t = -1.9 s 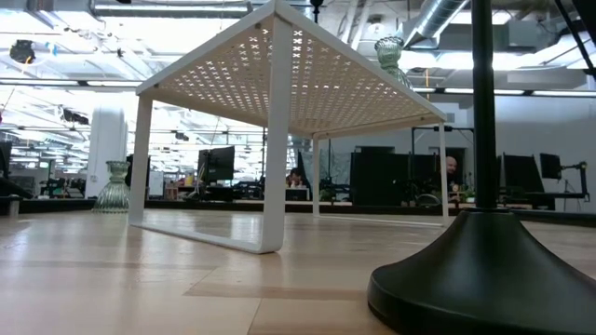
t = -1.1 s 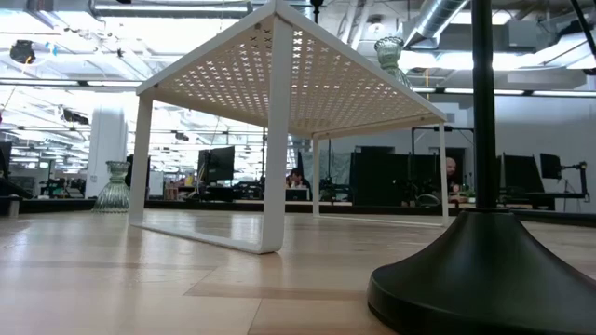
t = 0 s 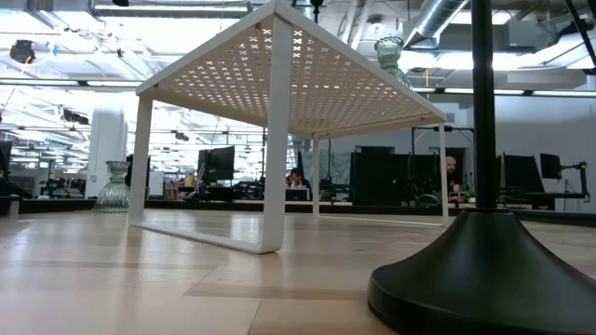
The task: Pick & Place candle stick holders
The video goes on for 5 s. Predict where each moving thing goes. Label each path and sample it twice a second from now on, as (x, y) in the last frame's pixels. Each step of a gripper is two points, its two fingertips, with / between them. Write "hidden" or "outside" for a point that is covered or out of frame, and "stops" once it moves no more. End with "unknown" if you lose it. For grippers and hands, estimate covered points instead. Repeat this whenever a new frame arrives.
robot's right gripper: outside outside (285, 3)/(295, 10) (286, 6)/(295, 13) (286, 12)/(295, 19) (279, 11)/(292, 20) (275, 3)/(294, 18) outside outside outside outside

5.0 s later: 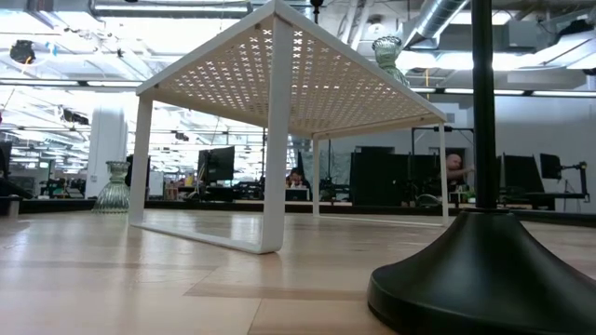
tall black candlestick holder: (484, 209) (484, 209) (482, 209) (488, 194) (542, 212) (542, 212) (542, 212) (536, 167) (531, 121) hidden hidden
robot's right gripper: outside outside outside/(437, 4) outside outside outside outside outside outside outside outside

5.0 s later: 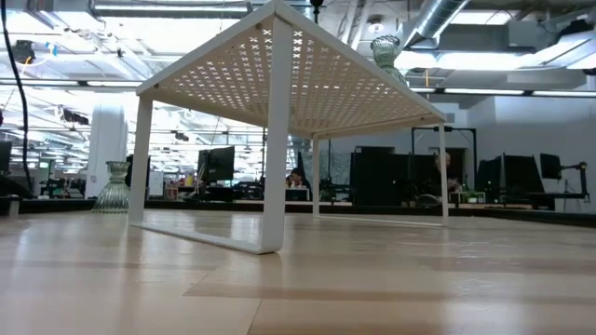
tall black candlestick holder: hidden hidden hidden hidden hidden hidden hidden (200, 17) (210, 19) (221, 20) (224, 22)
robot's left gripper: outside outside outside outside outside outside outside outside (218, 7)/(218, 6) (226, 20)/(226, 19) (226, 22)/(226, 21)

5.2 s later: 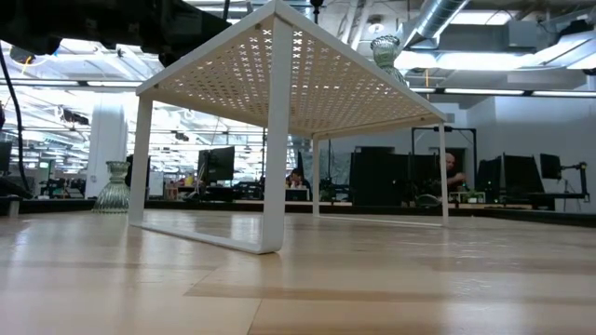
robot's left gripper: (228, 26)/(227, 24) (228, 27)/(228, 23) (227, 46)/(226, 39) (211, 39)/(209, 21) (179, 29)/(184, 20) (170, 49)/(180, 38) (166, 44)/(174, 26) (166, 42)/(173, 22) stops

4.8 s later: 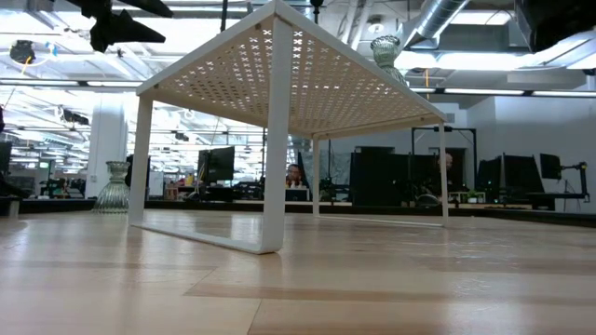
pink ribbed glass candle holder: hidden hidden (484, 13) (400, 14) (348, 19) (345, 28) (343, 37) (338, 36) stops
robot's left gripper: (166, 41)/(173, 20) (167, 41)/(173, 20) (167, 41)/(173, 20) (167, 41)/(174, 19) (167, 40)/(174, 19) (167, 40)/(174, 17) (168, 39)/(174, 17) (168, 39)/(174, 16) (159, 59)/(170, 45) (158, 118)/(173, 105) (142, 96)/(157, 88)
robot's right gripper: outside outside/(594, 99) outside outside outside (353, 6)/(360, 29) (339, 9)/(348, 33) outside/(342, 27) outside outside outside

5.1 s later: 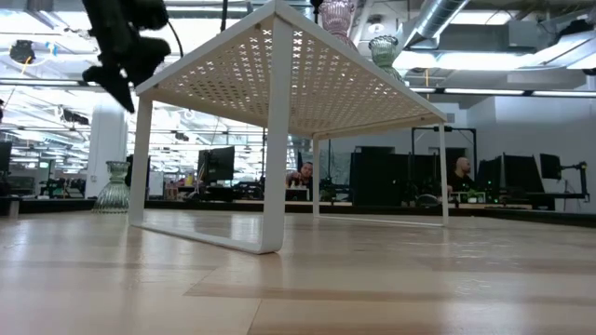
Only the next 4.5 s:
green ribbed glass candle holder: (116, 189) (116, 189) (116, 189) (116, 189) (116, 189) (123, 189) (125, 189) (126, 189) (129, 177) (130, 158)
robot's left gripper: (133, 107)/(148, 101) (122, 123)/(138, 119) (116, 139)/(132, 137) (127, 139)/(142, 134) (111, 157)/(123, 156) (127, 151)/(139, 148) (132, 160)/(143, 159) (131, 177)/(138, 178) (135, 171)/(136, 171) (128, 104)/(130, 104)

